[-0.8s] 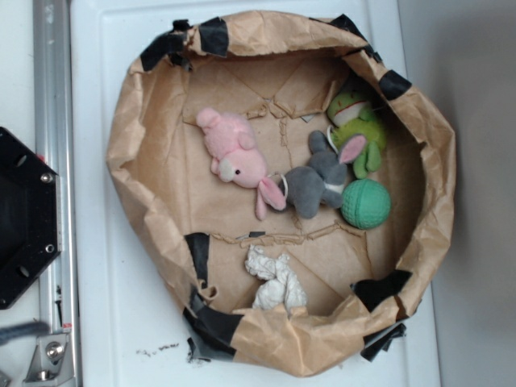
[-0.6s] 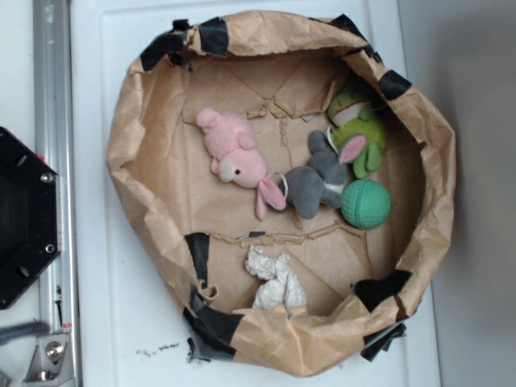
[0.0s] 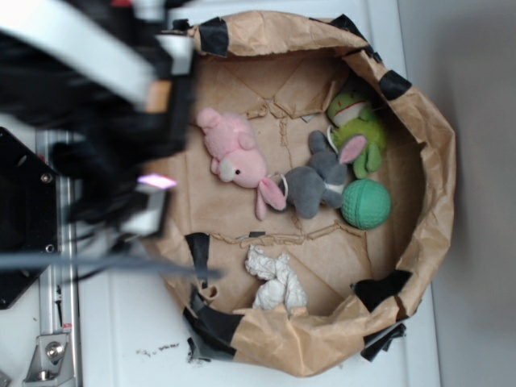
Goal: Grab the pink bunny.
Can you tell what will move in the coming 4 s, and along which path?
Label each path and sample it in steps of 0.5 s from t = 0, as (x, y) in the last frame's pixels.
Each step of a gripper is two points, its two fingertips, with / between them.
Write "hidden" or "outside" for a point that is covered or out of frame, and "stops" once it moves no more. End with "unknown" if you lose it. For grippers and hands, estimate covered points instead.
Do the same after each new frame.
pink plush bunny: (237, 156) (237, 156) (237, 156) (235, 157) (234, 158) (234, 158) hidden hidden (227, 161)
black robot gripper: (133, 129)/(93, 157) (247, 124)/(203, 143) (250, 139)/(212, 163) (249, 139)/(211, 168) (262, 133)/(218, 165) (263, 139)/(220, 165) (257, 149)/(221, 178) (250, 153)/(225, 176) (240, 149)/(217, 169)

